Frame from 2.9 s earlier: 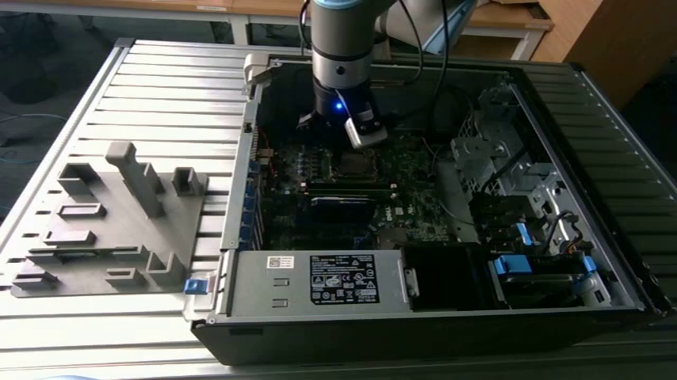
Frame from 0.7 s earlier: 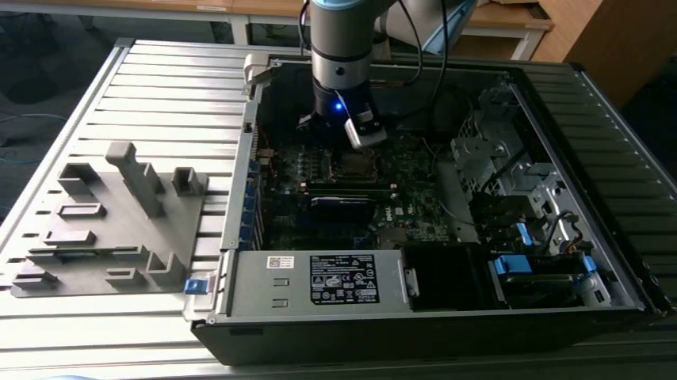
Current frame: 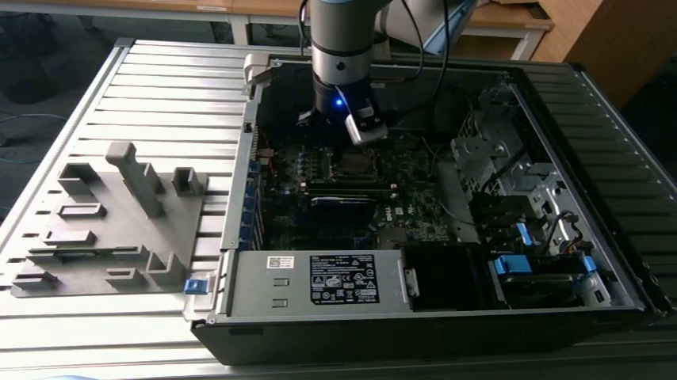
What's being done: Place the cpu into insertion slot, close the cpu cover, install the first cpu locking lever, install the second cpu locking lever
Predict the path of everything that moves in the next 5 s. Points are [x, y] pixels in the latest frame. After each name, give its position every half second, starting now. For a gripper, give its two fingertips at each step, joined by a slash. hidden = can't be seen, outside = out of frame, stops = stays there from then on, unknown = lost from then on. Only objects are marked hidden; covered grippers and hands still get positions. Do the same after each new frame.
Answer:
gripper: [342, 155]/[341, 155] [342, 151]/[342, 151] [342, 148]/[342, 148] [343, 148]/[342, 148] [345, 148]/[345, 148] [350, 148]/[349, 148] [356, 148]/[356, 148] stops

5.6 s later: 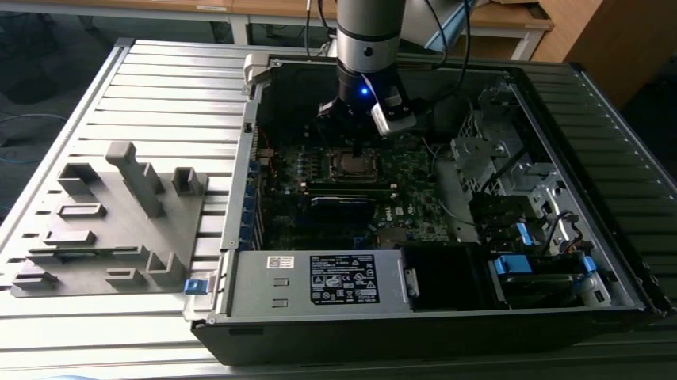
gripper: [360, 149]/[360, 149] [360, 150]/[360, 150] [360, 150]/[360, 150] [360, 149]/[360, 149] [361, 147]/[360, 147] [361, 143]/[361, 143] [361, 142]/[361, 142] [357, 142]/[357, 142] [351, 142]/[350, 142] [345, 142]/[345, 142] [344, 142]/[343, 142]

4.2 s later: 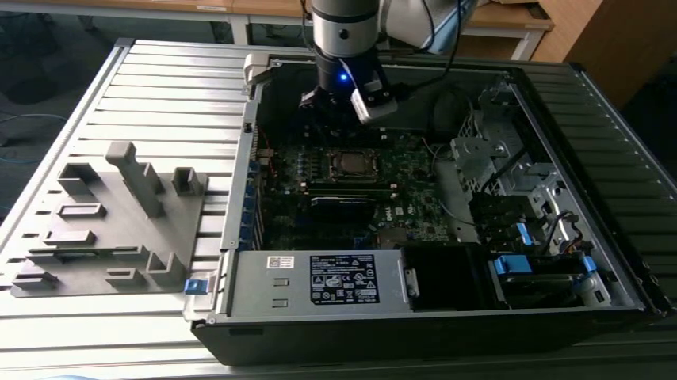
gripper: [348, 142]/[348, 142] [344, 142]/[344, 142] [344, 141]/[343, 141] [344, 137]/[344, 137] [344, 136]/[344, 136] [342, 136]/[341, 136] [333, 136]/[333, 136] [324, 137]/[324, 137] stops

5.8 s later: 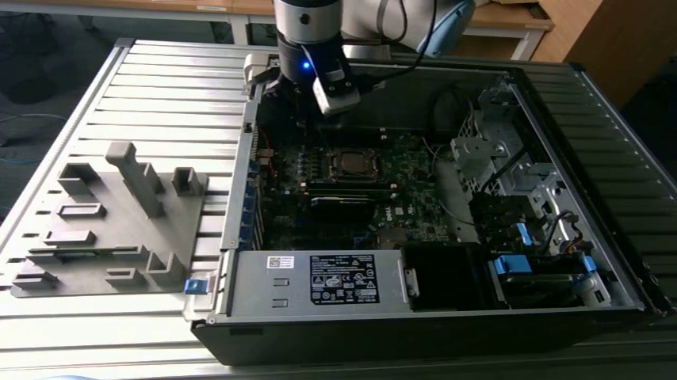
gripper: [317, 136]/[317, 136] [317, 134]/[317, 134] [316, 134]/[315, 134] [314, 133]/[314, 133] [313, 129]/[313, 129] [313, 126]/[313, 126] stops

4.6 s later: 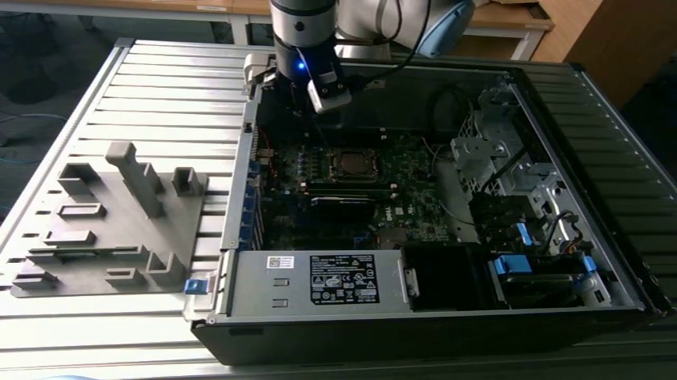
second cpu locking lever: [322, 135] [324, 134] [328, 133] [333, 132] [341, 136] [348, 139] stops
gripper: [313, 124]/[312, 124] [317, 124]/[316, 124] [326, 124]/[325, 124] [332, 124]/[332, 124] [335, 125]/[334, 125] [335, 125]/[334, 125] [337, 125]/[337, 125] stops

